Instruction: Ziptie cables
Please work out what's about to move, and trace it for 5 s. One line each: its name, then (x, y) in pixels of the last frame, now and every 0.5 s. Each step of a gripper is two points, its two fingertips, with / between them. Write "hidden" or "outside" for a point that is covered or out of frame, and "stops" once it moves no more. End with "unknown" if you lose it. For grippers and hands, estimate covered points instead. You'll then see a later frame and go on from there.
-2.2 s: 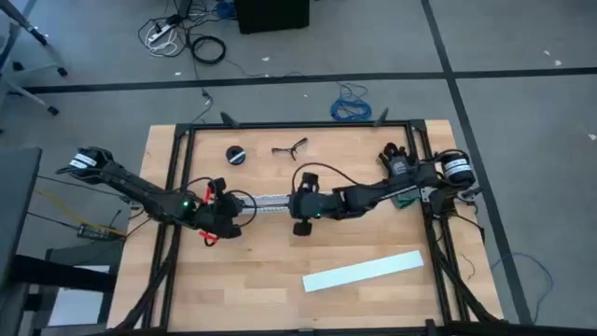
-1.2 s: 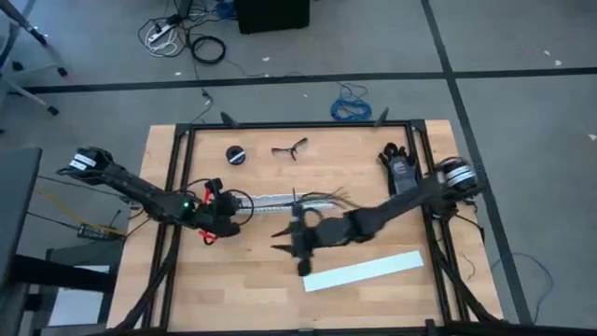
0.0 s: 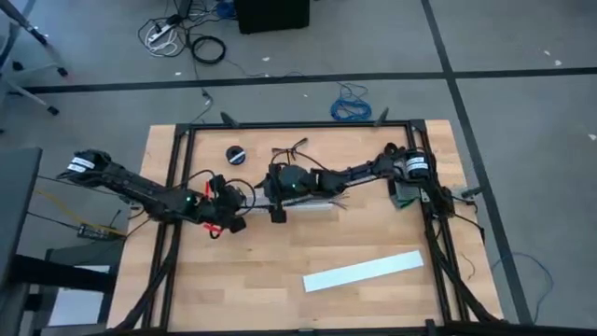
left gripper: (243, 201)/(243, 206) (243, 201)/(243, 207) (243, 201)/(243, 207) (244, 202)/(244, 207) (244, 202)/(244, 207) (244, 202)/(244, 207) (248, 200)/(248, 205) (251, 198)/(251, 203) (254, 196)/(254, 201) stops

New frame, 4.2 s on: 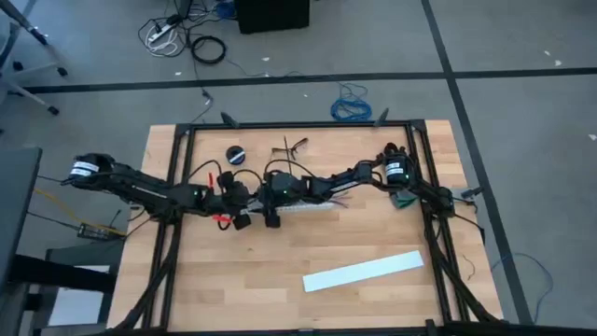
left gripper: (256, 195)/(255, 200) (254, 194)/(253, 198) (253, 192)/(252, 197) (252, 190)/(251, 196) (252, 188)/(251, 196) (254, 185)/(253, 197) (254, 177)/(253, 197) (263, 175)/(264, 192) (273, 173)/(276, 187) (285, 173)/(289, 183) (289, 176)/(293, 184)
right gripper: (250, 196)/(251, 212) (251, 196)/(253, 214) (253, 197)/(255, 216) (254, 197)/(256, 217) (254, 197)/(256, 217) (257, 193)/(259, 213) (264, 189)/(267, 209) (282, 184)/(283, 204) (300, 180)/(300, 199) stops

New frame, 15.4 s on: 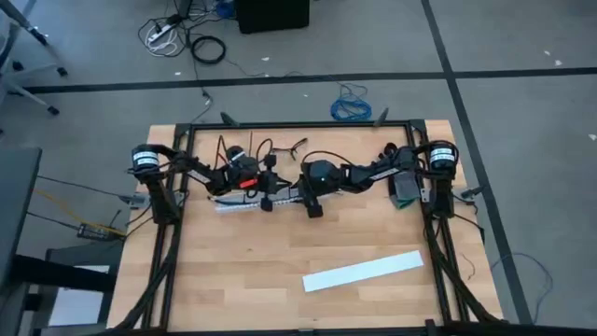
right gripper: (289, 188)/(292, 202) (289, 188)/(292, 202) (289, 188)/(292, 202) (288, 189)/(291, 202) (289, 189)/(292, 202) (293, 190)/(296, 202) (292, 190)/(294, 201) (292, 195)/(295, 206) (294, 199)/(295, 211) (298, 200)/(298, 211) (301, 202)/(302, 213)

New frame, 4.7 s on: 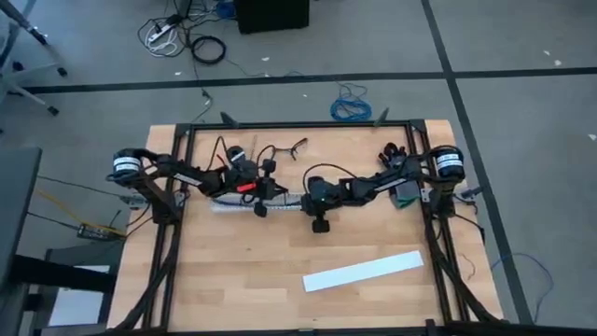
white slotted cable duct: (269, 202) (269, 209) (269, 217) (270, 220) (270, 220) (270, 220) (269, 224) (268, 227) (268, 226) stops
dark cable bundle: (274, 204) (274, 212) (273, 220) (273, 223) stops
black zip tie: (285, 192) (285, 197) (286, 201) (286, 203) (287, 205) (288, 207) (287, 211) (286, 215) (286, 214) stops
black zip tie: (248, 170) (246, 182) (244, 195) (243, 200) (243, 199) (244, 197) (243, 202) (242, 205) (243, 204) (244, 199) (245, 198)
left gripper: (288, 189)/(288, 191) (288, 193)/(288, 194) (288, 196)/(288, 198) (289, 199)/(289, 201) (290, 201)/(290, 203) (292, 203)/(292, 205) (291, 209)/(291, 211) (290, 213)/(290, 214) (290, 211)/(290, 213) (290, 206)/(290, 208) (289, 204)/(289, 206)
right gripper: (300, 201)/(300, 211) (302, 203)/(303, 215) (303, 206)/(305, 219) (304, 207)/(306, 220) stops

